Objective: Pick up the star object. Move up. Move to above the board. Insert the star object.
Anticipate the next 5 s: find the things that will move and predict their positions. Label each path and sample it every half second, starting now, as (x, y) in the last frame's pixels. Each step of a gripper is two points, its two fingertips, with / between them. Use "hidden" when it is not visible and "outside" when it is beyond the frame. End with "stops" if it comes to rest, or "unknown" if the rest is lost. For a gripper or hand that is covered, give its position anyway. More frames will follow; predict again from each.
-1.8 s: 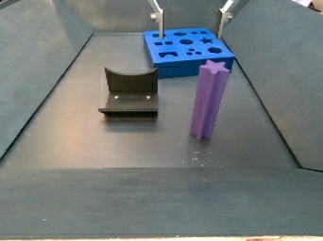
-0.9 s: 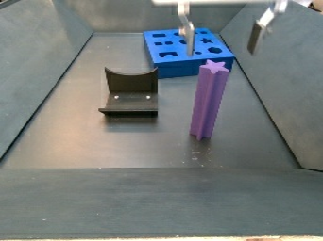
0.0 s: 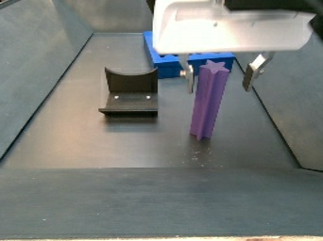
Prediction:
purple star peg: (208, 101) (213, 98) (212, 97) (212, 96) (216, 86) (221, 70) (227, 45) (234, 13) hidden hidden hidden
gripper: (193, 91)/(242, 89) (204, 98)/(225, 97) (204, 97)/(225, 96) (204, 97)/(225, 96) (206, 94)/(228, 93) (211, 71)/(234, 71) (217, 42)/(242, 42) outside outside outside outside

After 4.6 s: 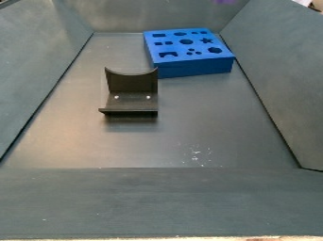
purple star peg: hidden hidden hidden hidden hidden hidden hidden (197, 3) (202, 7) (205, 12) (209, 18)
gripper: outside outside outside outside outside outside outside outside outside outside/(205, 1) (200, 6)/(211, 8)

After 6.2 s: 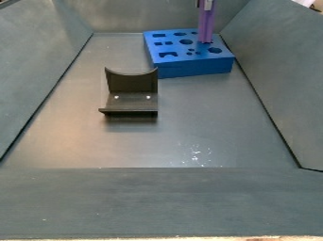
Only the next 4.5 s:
purple star peg: (207, 19) (209, 19) (209, 19) (204, 21) (200, 23) (200, 27) (205, 31) (210, 29) stops
blue board with shaped holes: (186, 52) (186, 52) (186, 52) (182, 52) (178, 53) (178, 53) (183, 51) (188, 49) stops
gripper: (199, 6)/(207, 9) (201, 6)/(208, 9) (200, 7)/(207, 10) (197, 11)/(205, 14) (195, 14)/(203, 18) (190, 16)/(197, 20) (201, 21)/(208, 26) (203, 20)/(210, 25) (201, 21)/(208, 26) (202, 22)/(208, 27)

